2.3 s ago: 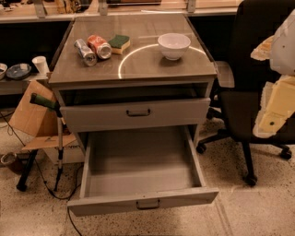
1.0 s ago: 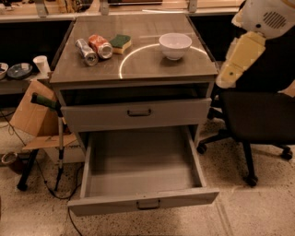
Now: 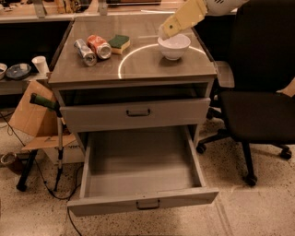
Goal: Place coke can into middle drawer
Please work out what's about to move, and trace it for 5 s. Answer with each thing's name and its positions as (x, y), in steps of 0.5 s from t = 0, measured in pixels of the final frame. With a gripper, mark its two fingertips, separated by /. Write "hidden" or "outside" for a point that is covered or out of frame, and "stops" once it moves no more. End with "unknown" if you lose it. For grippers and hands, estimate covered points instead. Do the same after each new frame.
robot gripper: (162, 34)/(184, 14) (162, 34)/(184, 15) (141, 36)/(163, 16) (92, 43)/(119, 23) (70, 34)/(98, 19) (73, 33)/(99, 21) (86, 33)/(108, 22) (103, 34)/(119, 24) (111, 40)/(124, 31) (91, 45)/(107, 34) (86, 43)/(102, 30)

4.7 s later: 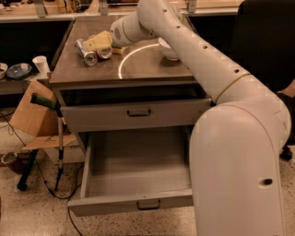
robot gripper: (85, 47)/(101, 35) (86, 43)/(102, 30) (86, 42)/(102, 30) (79, 42)/(96, 31) (75, 43)/(92, 32) (79, 45)/(93, 35) (84, 45)/(94, 37) (84, 45)/(94, 37) (85, 45)/(95, 38) (86, 47)/(96, 39) (88, 49)/(98, 40)

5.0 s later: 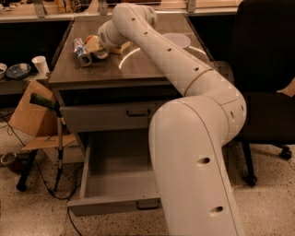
red coke can: (97, 47) (97, 47) (96, 47) (99, 43) (102, 35) (102, 30) (100, 33) (90, 39) (85, 41) (91, 62) (101, 91)
robot gripper: (88, 49)/(98, 40) (88, 50)/(99, 42) (89, 51)/(100, 43) (92, 48)/(103, 40) (96, 40)/(106, 31) (98, 34)/(107, 26) (96, 37)/(104, 28) (88, 43)/(96, 34) (84, 45)/(92, 35) (91, 68)/(97, 57) (103, 100)/(108, 88)

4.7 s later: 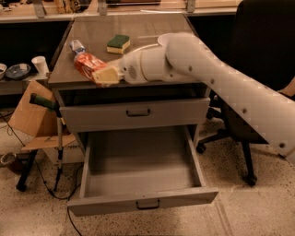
red coke can: (93, 70) (105, 102) (105, 125) (98, 139) (87, 146) (97, 148) (107, 151) (116, 153) (118, 153) (122, 162) (125, 170)
robot gripper: (94, 78)/(100, 66) (107, 110)/(111, 99) (107, 132)/(112, 122) (99, 145)/(104, 136) (87, 150)/(92, 142) (95, 152)/(101, 144) (104, 154)/(109, 147) (112, 155)/(118, 148) (114, 155)/(119, 148) (110, 156)/(118, 148) (107, 157)/(118, 147)

